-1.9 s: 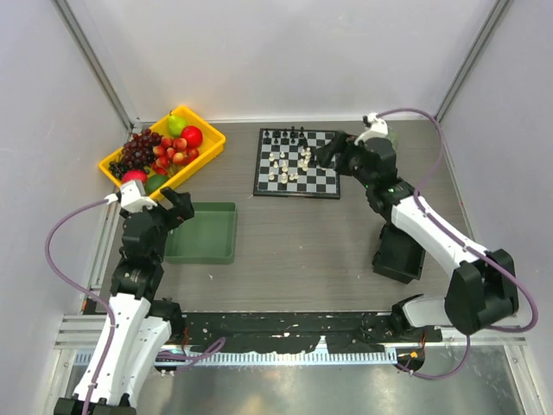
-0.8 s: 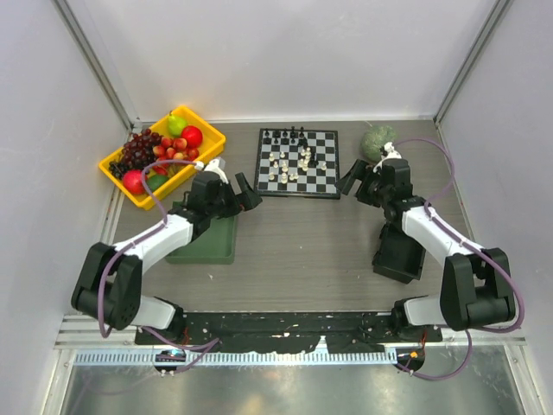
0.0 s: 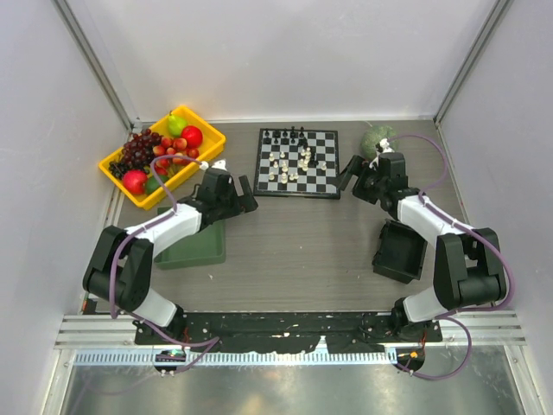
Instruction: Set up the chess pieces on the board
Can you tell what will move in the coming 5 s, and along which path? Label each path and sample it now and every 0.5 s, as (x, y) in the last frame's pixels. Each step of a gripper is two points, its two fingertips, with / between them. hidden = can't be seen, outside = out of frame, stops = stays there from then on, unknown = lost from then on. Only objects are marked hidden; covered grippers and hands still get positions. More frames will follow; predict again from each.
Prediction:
chessboard: (297, 163) (297, 163) (297, 163) (298, 165) (299, 169) (293, 187) (295, 208) (298, 222) (297, 236) (296, 240) (296, 240)
black chess piece: (314, 162) (314, 162) (314, 162) (315, 164) (315, 168) (311, 185) (314, 208) (317, 221) (316, 234) (315, 239) (315, 239)
black chess piece: (313, 150) (313, 150) (313, 150) (313, 153) (314, 156) (311, 173) (315, 195) (317, 208) (315, 221) (314, 226) (314, 226)
black chess piece: (305, 144) (305, 144) (305, 144) (306, 146) (307, 150) (303, 165) (307, 186) (308, 200) (306, 213) (305, 218) (305, 218)
black chess pawn: (300, 144) (300, 144) (300, 144) (301, 145) (302, 149) (298, 165) (302, 185) (303, 199) (301, 212) (300, 217) (300, 217)
black chess pawn: (313, 155) (313, 155) (313, 155) (313, 157) (314, 161) (310, 177) (314, 199) (316, 213) (315, 226) (314, 230) (314, 230)
robot's left gripper: (230, 211)/(255, 204) (230, 189)/(255, 182) (239, 169)/(255, 160) (252, 177)/(261, 172) (256, 185)/(259, 184) (250, 204)/(253, 203) (249, 225)/(252, 224) (253, 245)/(256, 244) (246, 261)/(255, 259) (219, 243)/(247, 243) (184, 230)/(216, 230)
robot's right gripper: (334, 182)/(354, 191) (336, 184)/(351, 192) (335, 169)/(345, 175) (334, 175)/(341, 180) (336, 183)/(341, 186) (331, 204)/(336, 207) (332, 231)/(338, 233) (339, 245)/(345, 247) (332, 260)/(344, 262) (326, 232)/(341, 231) (319, 222)/(333, 220)

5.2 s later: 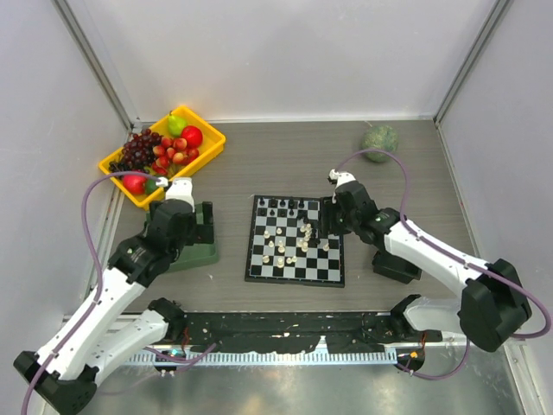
black chess piece: (315, 239) (315, 239) (315, 239) (315, 239) (315, 239) (315, 239) (318, 235) (326, 228) (331, 216) (333, 206) (333, 206)
robot's left gripper: (175, 223)/(209, 224) (171, 226)/(205, 228) (174, 189)/(208, 185) (182, 204)/(214, 197) (172, 198)/(204, 191) (174, 199)/(207, 192) (173, 199)/(206, 192) (172, 198)/(205, 192) (170, 198)/(203, 191) (165, 198)/(198, 191) (164, 199)/(197, 191)
robot's right gripper: (318, 226)/(331, 224) (308, 222)/(319, 220) (313, 228)/(322, 226) (315, 230)/(324, 228) (313, 234)/(322, 233) (310, 232)/(317, 231) (313, 233)/(316, 232) (321, 226)/(323, 225) (333, 206)/(335, 206) stops

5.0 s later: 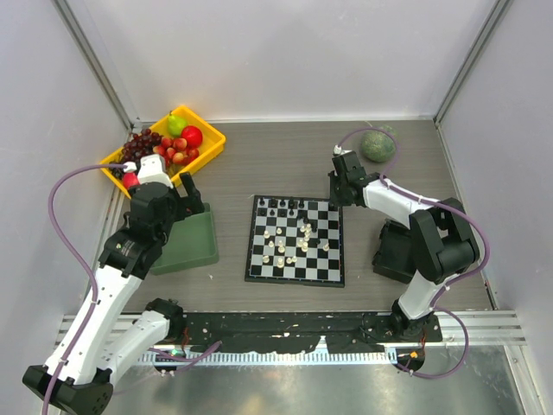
black chess piece: (314, 226) (314, 226) (314, 226) (314, 226) (314, 226) (314, 226) (313, 225) (313, 224) (314, 221) (319, 214) (323, 206)
robot's right gripper: (332, 202)/(335, 202) (333, 202)/(335, 202) (333, 202)/(336, 202) (332, 202)/(338, 202) (329, 191)/(340, 191) (310, 214)/(319, 212) (303, 219)/(311, 217) (305, 219)/(308, 218) (309, 214)/(311, 213) (316, 208)/(318, 207) (324, 203)/(326, 203)

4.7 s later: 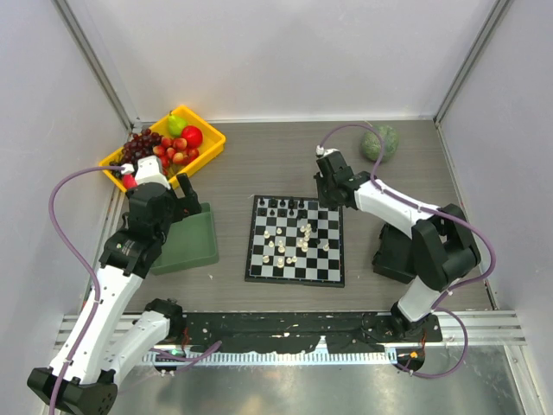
robot's right gripper: (322, 203)/(324, 202) (323, 203)/(325, 203) (322, 202)/(325, 202) (322, 203)/(324, 202) (321, 204)/(326, 203) (316, 200)/(327, 199) (305, 206)/(315, 204) (302, 211)/(309, 210) (302, 209)/(306, 209) (303, 211)/(305, 210) (307, 208)/(309, 208)

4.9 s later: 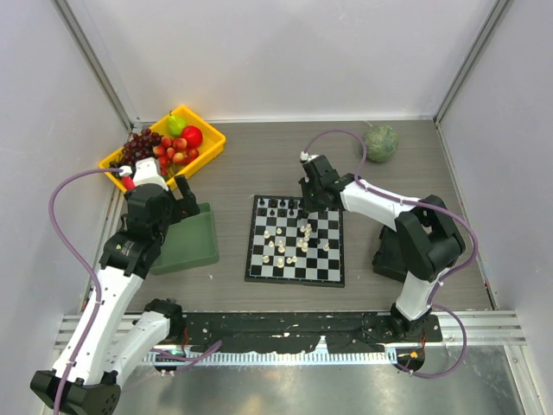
black chess piece: (306, 215) (311, 208) (314, 204) (312, 204) (312, 204) (312, 204) hidden hidden hidden hidden hidden
robot's right gripper: (306, 209)/(308, 208) (313, 204)/(316, 203) (313, 199)/(316, 199) (312, 199)/(314, 199) (309, 200)/(317, 200) (305, 199)/(314, 198) (296, 215)/(303, 214) (296, 213)/(301, 211) (297, 213)/(300, 212) (300, 211)/(302, 210) (300, 209)/(302, 209)

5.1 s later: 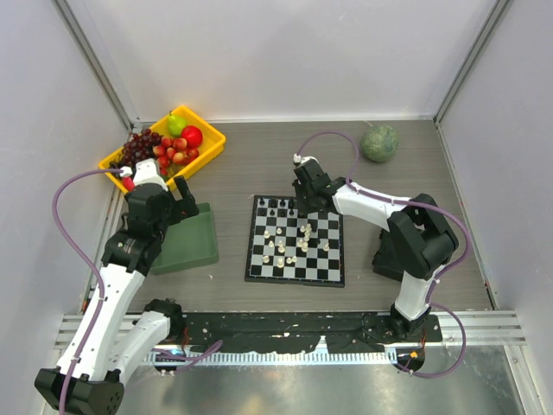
black chess pawn: (314, 230) (314, 230) (314, 230) (314, 230) (313, 228) (313, 224) (313, 219) (313, 215) stops
robot's right gripper: (300, 209)/(303, 209) (299, 210)/(305, 209) (305, 214)/(311, 213) (308, 220)/(313, 219) (309, 221)/(313, 220) (311, 220)/(314, 219) (312, 214)/(314, 214) stops

